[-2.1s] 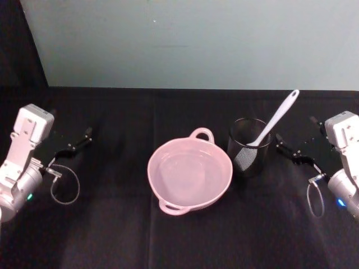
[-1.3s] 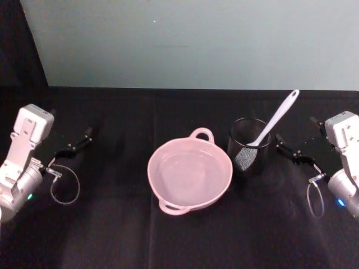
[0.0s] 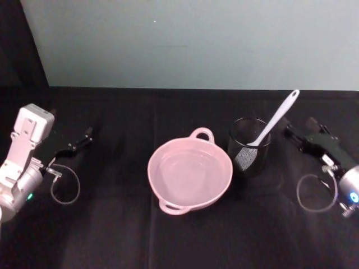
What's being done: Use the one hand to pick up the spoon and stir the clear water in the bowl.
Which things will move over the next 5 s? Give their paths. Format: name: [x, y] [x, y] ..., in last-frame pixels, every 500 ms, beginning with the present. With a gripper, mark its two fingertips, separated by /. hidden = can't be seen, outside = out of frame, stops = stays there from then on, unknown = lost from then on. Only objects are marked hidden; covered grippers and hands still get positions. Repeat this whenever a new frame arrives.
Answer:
white silicone spoon: [266, 132] [266, 132] [266, 132] [267, 118] [268, 102] [270, 85] [270, 83] [263, 84] [243, 95] [218, 120] [192, 146]
robot's right gripper: [281, 124]/[308, 122] [276, 98]/[296, 105] [277, 92]/[287, 97] [282, 95]/[284, 96] [278, 74]/[281, 73] [271, 47]/[275, 45] [273, 44]/[277, 42] [272, 44]/[277, 42] [227, 56]/[231, 54] [191, 104]/[194, 100] [184, 117]/[187, 113]

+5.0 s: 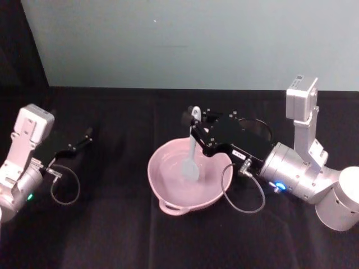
white silicone spoon: [192, 146] [193, 146] [189, 150] [177, 149] [194, 136] [201, 144] [174, 155] [182, 145] [206, 141] [189, 151] [172, 146]
robot's right gripper: [184, 117]/[187, 113] [184, 117]/[187, 113] [183, 121]/[186, 117] [164, 120]/[168, 117] [190, 105]/[193, 102] [199, 115]/[203, 112] [157, 130]/[160, 126] [172, 113]/[176, 110] [206, 110]/[210, 107] [172, 127]/[175, 123] [155, 117]/[158, 113]

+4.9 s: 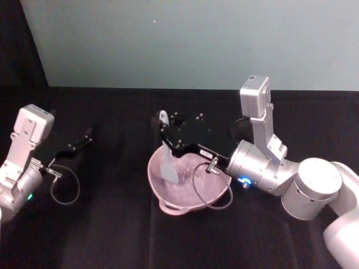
white silicone spoon: [167, 149] [194, 133] [205, 135] [181, 148] [180, 143] [195, 135] [190, 145] [175, 153] [173, 145] [184, 136] [178, 140]
robot's right gripper: [153, 121]/[156, 118] [185, 99]/[189, 96] [205, 105]/[208, 102] [167, 124]/[171, 120] [160, 113]/[164, 110] [200, 100]/[203, 97] [203, 107]/[206, 104] [156, 129]/[159, 125] [155, 112]/[159, 109] [197, 97]/[201, 95] [201, 105]/[205, 103]

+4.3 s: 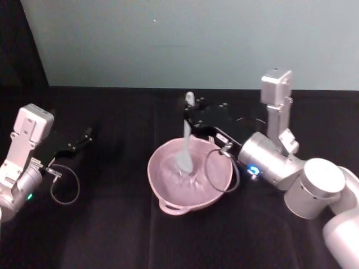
white silicone spoon: [187, 134] [180, 139] [174, 143] [168, 147] [190, 139] [205, 135] [187, 151] [192, 141] [198, 131] [202, 136] [179, 145]
robot's right gripper: [180, 102]/[184, 99] [206, 99]/[209, 96] [179, 120]/[183, 117] [155, 116]/[158, 113] [178, 101]/[181, 98] [202, 101]/[206, 98] [175, 119]/[178, 116] [158, 111]/[162, 108] [183, 97]/[187, 95] [198, 103]/[201, 101] [166, 117]/[169, 114]

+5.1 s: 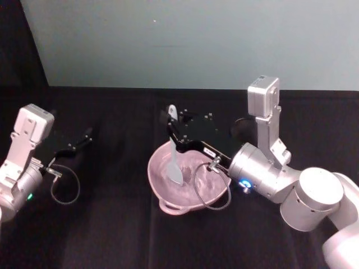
white silicone spoon: [173, 147] [195, 124] [217, 101] [240, 78] [245, 104] [251, 118] [256, 122] [262, 127] [264, 129] stops
robot's right gripper: [162, 115]/[165, 112] [162, 101]/[165, 98] [194, 52]/[198, 48] [231, 42]/[235, 39] [241, 68]/[245, 66] [253, 86]/[257, 86] [265, 86]/[276, 86] [272, 101]/[294, 102] [278, 130]/[306, 125] [289, 133]/[323, 120] [285, 135]/[319, 125]

